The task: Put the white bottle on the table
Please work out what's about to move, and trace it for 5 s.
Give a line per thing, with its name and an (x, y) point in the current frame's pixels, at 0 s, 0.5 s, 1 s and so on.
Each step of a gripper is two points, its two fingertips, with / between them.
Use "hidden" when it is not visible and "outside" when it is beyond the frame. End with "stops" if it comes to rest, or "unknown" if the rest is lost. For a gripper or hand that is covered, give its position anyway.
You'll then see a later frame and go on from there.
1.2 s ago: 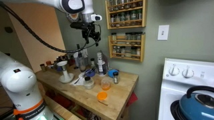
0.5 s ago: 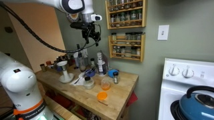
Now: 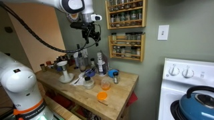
white bottle: (100, 58) (100, 58) (100, 58) (100, 58) (100, 58) (100, 58) (100, 58) (100, 58) (100, 58) (99, 58) (92, 59)
gripper: (97, 46)/(88, 44) (91, 41)/(82, 42) (90, 41)/(81, 41) (93, 44)/(85, 44) (94, 50)/(87, 50) (97, 51)/(90, 51) (100, 54)/(94, 53) (102, 55)/(96, 55) (102, 56)/(98, 56) (101, 56)/(97, 55) (94, 57)/(89, 56)

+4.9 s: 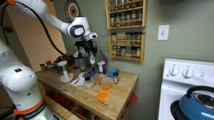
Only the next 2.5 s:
white bottle: (92, 58) (86, 63) (86, 69) (88, 70) (91, 73) (91, 74)
gripper: (95, 56)/(90, 56) (89, 61)/(84, 61) (89, 68)/(85, 67) (92, 68)/(88, 68) (94, 72)/(90, 71) (93, 73)/(89, 72)

